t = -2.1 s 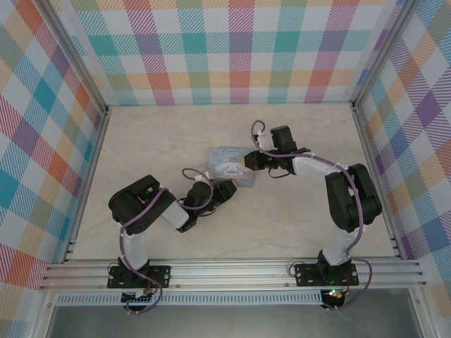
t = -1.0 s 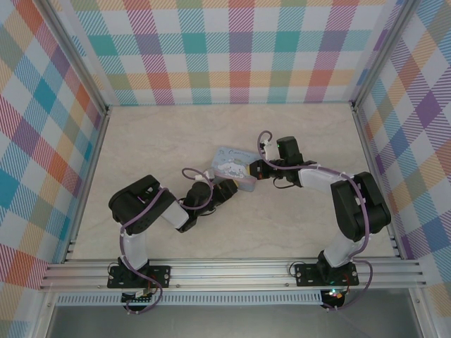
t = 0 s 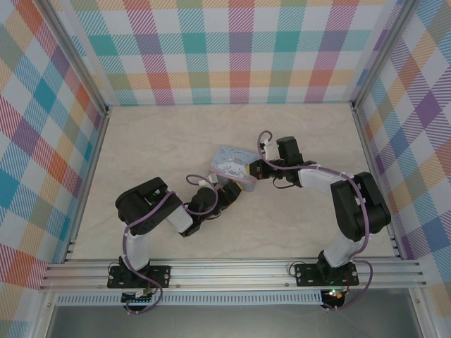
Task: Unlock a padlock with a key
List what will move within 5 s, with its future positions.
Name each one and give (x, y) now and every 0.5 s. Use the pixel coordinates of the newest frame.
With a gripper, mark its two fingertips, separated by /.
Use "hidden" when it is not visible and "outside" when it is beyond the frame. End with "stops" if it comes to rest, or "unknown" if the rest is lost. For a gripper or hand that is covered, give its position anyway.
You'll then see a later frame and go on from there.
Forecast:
robot's left gripper: (234, 190)/(240, 185) (233, 190)/(237, 186) (233, 189)/(236, 186) (233, 186)/(236, 183) (234, 185)/(235, 184) (236, 189)/(237, 189) (236, 190)/(238, 189) (236, 188)/(237, 187) (238, 186)/(239, 185) (242, 183)/(243, 183) (243, 183)/(244, 182)
robot's right gripper: (248, 169)/(248, 169) (248, 169)/(248, 169) (247, 169)/(247, 169) (247, 169)/(247, 169) (247, 169)/(247, 169) (256, 178)/(256, 177) (254, 200)/(254, 200) (255, 186)/(255, 186) (257, 191)/(257, 191) (252, 200)/(252, 200) (250, 192)/(250, 192)

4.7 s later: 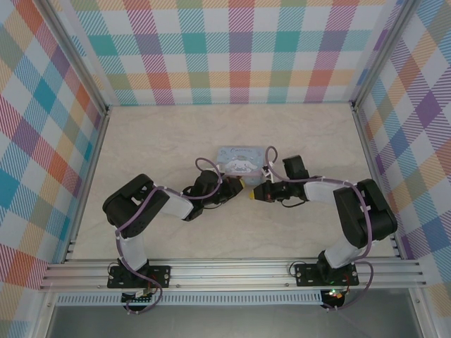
robot's right gripper: (250, 196)/(250, 196) (250, 192)/(250, 192) (255, 185)/(255, 185) (255, 191)/(255, 191) (253, 188)/(254, 188) (253, 185)/(253, 185) (253, 185)/(253, 185) (254, 187)/(254, 187) (254, 181)/(254, 181) (252, 169)/(252, 169) (249, 174)/(249, 174)

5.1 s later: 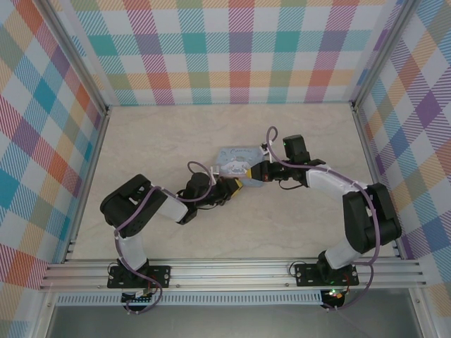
robot's left gripper: (239, 183)/(239, 182) (239, 177)/(239, 177) (239, 178)/(240, 177) (241, 178)/(241, 177) (241, 176)/(242, 175) (241, 177)/(242, 176) (241, 177)/(242, 176) (242, 173)/(243, 172) stops
robot's right gripper: (248, 173)/(249, 173) (253, 192)/(253, 192) (249, 193)/(250, 193) (248, 187)/(248, 187) (247, 185)/(247, 185) (247, 186)/(247, 186) (247, 187)/(247, 186) (252, 190)/(252, 190) (251, 190)/(251, 190) (250, 187)/(250, 187) (250, 184)/(250, 184)

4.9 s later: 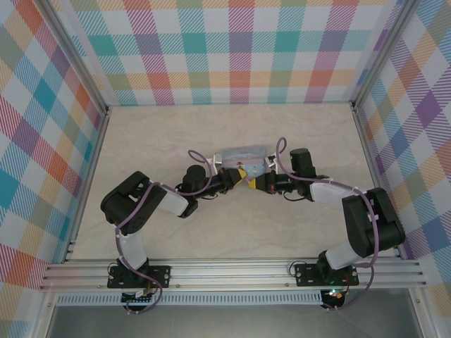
light blue cartoon tin box: (244, 163) (243, 162) (238, 167) (234, 172) stops
robot's left gripper: (245, 173)/(245, 172) (244, 172)/(245, 171) (233, 181)/(234, 181) (224, 189)/(227, 187) (223, 188)/(226, 185) (223, 188)/(227, 185) (226, 188)/(229, 185) (228, 190)/(231, 188) (222, 188)/(225, 186) stops
robot's right gripper: (250, 185)/(250, 185) (249, 184)/(249, 184) (253, 186)/(253, 186) (252, 183)/(252, 183) (246, 170)/(246, 170) stops

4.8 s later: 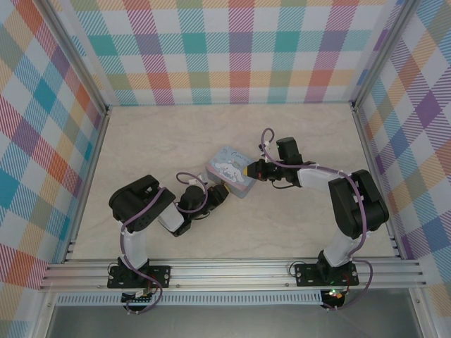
robot's left gripper: (225, 188)/(227, 186) (226, 187)/(228, 186) (231, 187)/(232, 186) (236, 181)/(237, 180) (231, 179)/(232, 178) (231, 178)/(232, 178) (232, 178)/(233, 177) (233, 178)/(234, 177) (233, 178)/(234, 177) (233, 176)/(234, 176) (233, 173)/(234, 173)
robot's right gripper: (244, 172)/(244, 172) (244, 172)/(244, 172) (252, 175)/(252, 175) (255, 197)/(255, 197) (252, 182)/(252, 182) (252, 189)/(252, 189) (244, 188)/(244, 188) (242, 188)/(242, 188) (241, 188)/(241, 188) (240, 186)/(240, 186) (241, 181)/(241, 181)

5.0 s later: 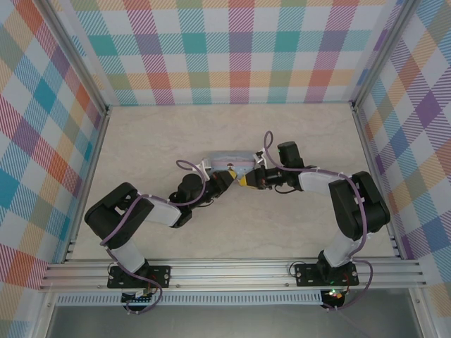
robot's left gripper: (233, 173)/(234, 172) (234, 170)/(234, 170) (234, 168)/(235, 167) (235, 166)/(235, 165) (235, 166)/(236, 165) (234, 165)/(235, 164) (234, 164)/(235, 163) (236, 165)/(237, 165) (237, 167)/(237, 166) (240, 170)/(241, 170) (240, 172)/(241, 171)
robot's right gripper: (241, 181)/(241, 181) (240, 179)/(240, 179) (240, 176)/(240, 176) (242, 174)/(242, 174) (243, 174)/(243, 174) (242, 172)/(242, 172) (241, 171)/(241, 172) (244, 173)/(244, 173) (243, 175)/(243, 175) (247, 178)/(247, 178) (246, 181)/(246, 181)

